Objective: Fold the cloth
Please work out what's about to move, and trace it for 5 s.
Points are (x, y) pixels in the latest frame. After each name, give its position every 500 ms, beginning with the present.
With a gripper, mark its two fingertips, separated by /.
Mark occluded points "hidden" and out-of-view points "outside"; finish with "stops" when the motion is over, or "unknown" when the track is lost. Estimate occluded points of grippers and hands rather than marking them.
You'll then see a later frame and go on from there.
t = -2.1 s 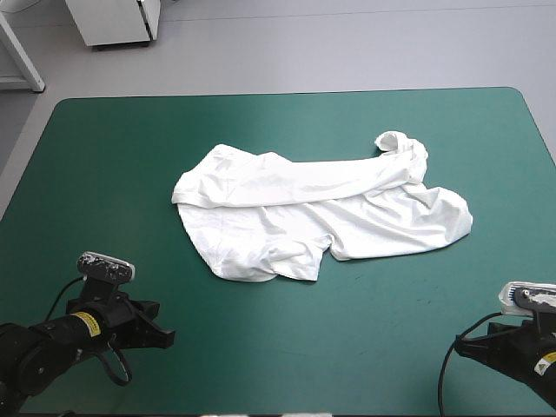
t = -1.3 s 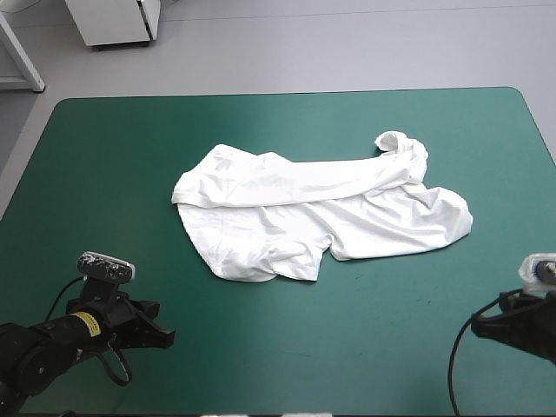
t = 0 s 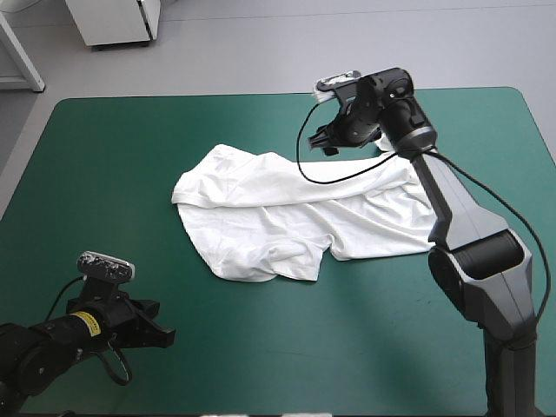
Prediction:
white t-shirt: (315, 208) (315, 208) (310, 209) (291, 223) (269, 241) (248, 257) stops
left gripper: (156, 306)/(149, 318) (156, 306)/(149, 318) (156, 306)/(149, 318) (156, 306)/(149, 318) (156, 306)/(149, 318) (155, 305)/(148, 317) (131, 267)/(121, 279) (134, 239)/(127, 250) (146, 222)/(143, 234) (151, 219)/(149, 232) (151, 228)/(149, 234)
right gripper: (328, 142)/(331, 155) (316, 175)/(317, 191) (304, 192)/(307, 201) (285, 200)/(289, 209) (264, 205)/(270, 217) (253, 211)/(260, 226) (331, 232)/(342, 253) (337, 238)/(348, 262) (337, 238)/(348, 262) (338, 237)/(349, 261) (351, 235)/(361, 256)

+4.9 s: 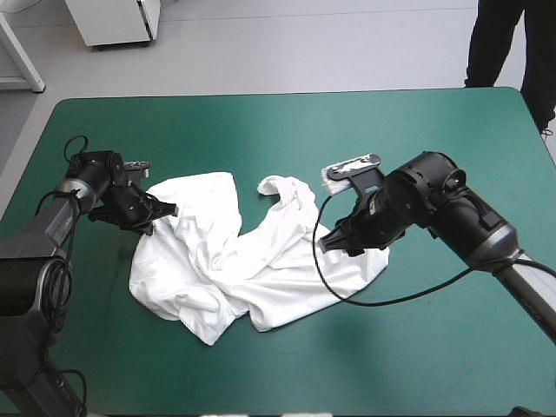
white t-shirt: (248, 257) (248, 257) (246, 253) (244, 248) (242, 243) (273, 164) (276, 151) (269, 213) (264, 248) (265, 255) (265, 256)
left gripper: (151, 228)/(149, 234) (151, 228)/(149, 234) (148, 217)/(145, 222) (145, 205)/(142, 211) (142, 193)/(138, 199) (103, 113)/(98, 122) outside (38, 25)/(32, 37) (139, 112)/(134, 119) (174, 145)/(169, 152) (182, 153)/(175, 163)
right gripper: (344, 233)/(354, 255) (374, 241)/(380, 260) (376, 231)/(381, 246) (378, 221)/(382, 231) (380, 211)/(383, 217) (436, 100)/(438, 109) outside (522, 27)/(527, 39) (393, 133)/(396, 140) (369, 159)/(373, 165) (379, 154)/(383, 161)

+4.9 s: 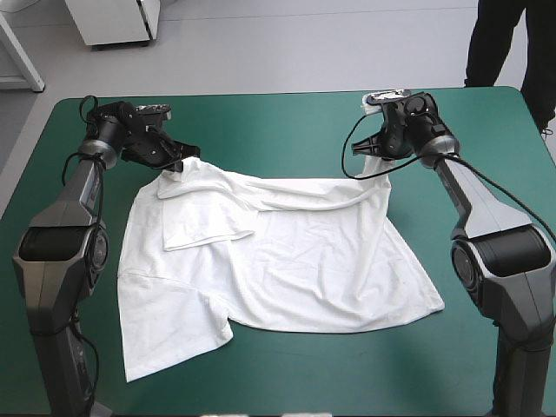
white t-shirt: (265, 256) (265, 256) (265, 256) (265, 256) (265, 256) (265, 256) (258, 251) (230, 231) (205, 218) (190, 214) (190, 214)
left gripper: (182, 161)/(176, 171) (179, 129)/(171, 140) (159, 159)/(153, 172) (138, 202)/(135, 216) (131, 237)/(127, 249) (135, 257)/(132, 265) (131, 257)/(127, 263) (98, 195)/(94, 201) (78, 156)/(73, 165) (76, 145)/(70, 158) (95, 121)/(89, 134)
right gripper: (380, 155)/(383, 161) (379, 152)/(382, 162) (405, 148)/(409, 161) (429, 151)/(433, 166) (440, 158)/(444, 175) (446, 157)/(450, 175) (450, 156)/(454, 175) (448, 155)/(453, 175) stops

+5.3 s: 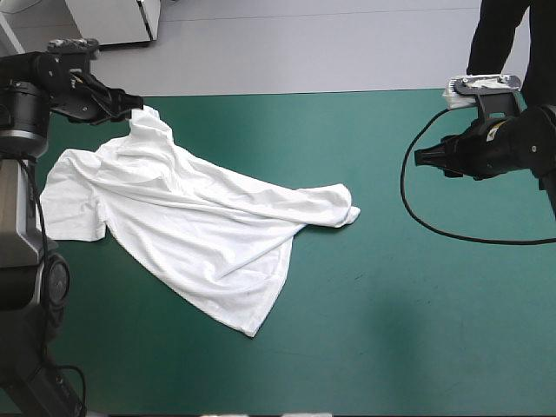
white t-shirt: (190, 214) (190, 214) (190, 214) (190, 214) (190, 214) (190, 214) (189, 215) (189, 215) (191, 209) (194, 198) (196, 188)
left gripper: (129, 109)/(121, 121) (171, 178)/(158, 201) (208, 255)/(189, 280) (233, 303)/(213, 319) (253, 320)/(236, 332) (252, 327)/(243, 335) (249, 329)/(245, 334) (249, 329)/(245, 334) (243, 312)/(239, 318) (234, 285)/(229, 292) (225, 259)/(219, 266)
right gripper: (447, 155)/(453, 177) (447, 155)/(452, 178) (435, 156)/(440, 177) (430, 157)/(434, 177) (430, 157)/(434, 177) (430, 157)/(434, 177) (409, 165)/(412, 181) (361, 178)/(365, 193) (346, 177)/(349, 190) (351, 167)/(354, 176) (356, 157)/(359, 163)

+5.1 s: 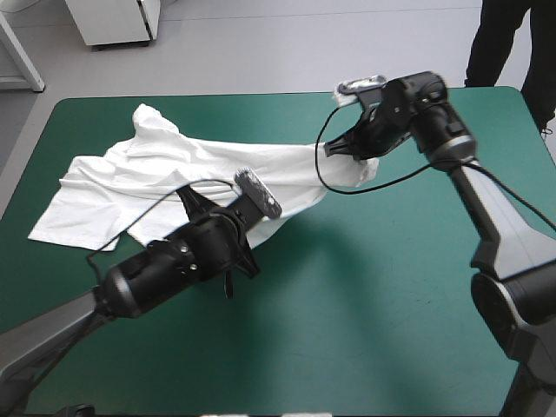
white t-shirt: (196, 187) (231, 177) (266, 166) (300, 157) (307, 213) (310, 234) (311, 248) (313, 259) stops
left gripper: (224, 255)/(218, 262) outside outside outside (209, 50)/(204, 59) (221, 79)/(215, 87) (235, 114)/(229, 120) (240, 150)/(232, 157) (213, 193)/(201, 207) (186, 235)/(169, 256) (176, 287)/(157, 309)
right gripper: (356, 155)/(360, 162) outside outside outside (411, 50)/(414, 59) (401, 77)/(404, 86) (388, 107)/(392, 117) (385, 138)/(388, 150) (410, 167)/(414, 189) (435, 196)/(440, 227) (452, 214)/(456, 251)

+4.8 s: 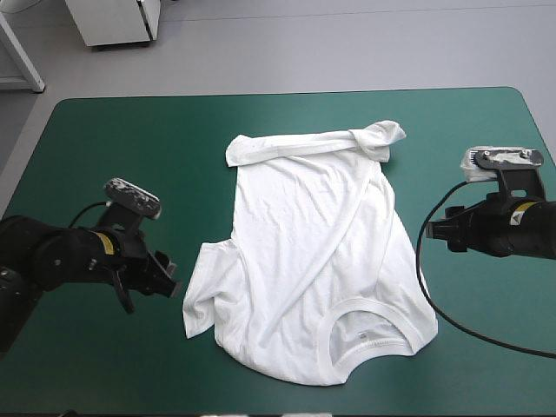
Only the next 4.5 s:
white t-shirt: (313, 259) (313, 259) (313, 259) (313, 259) (313, 259) (313, 259) (313, 259) (313, 259) (311, 253) (316, 162)
left gripper: (169, 262)/(150, 287) (187, 323)/(169, 342) (209, 327)/(191, 346) (216, 327)/(203, 342) (215, 330)/(210, 335) (215, 330)/(210, 335) (215, 330)/(210, 335) (215, 330)/(210, 335) (212, 295)/(207, 301) (156, 95)/(150, 104)
right gripper: (451, 214)/(455, 250) (453, 214)/(457, 252) (453, 214)/(457, 252) (459, 214)/(463, 252) (450, 220)/(455, 257) (415, 272)/(422, 296) (415, 303)/(422, 321) (415, 321)/(419, 329) (417, 294)/(420, 300) (450, 97)/(453, 107)

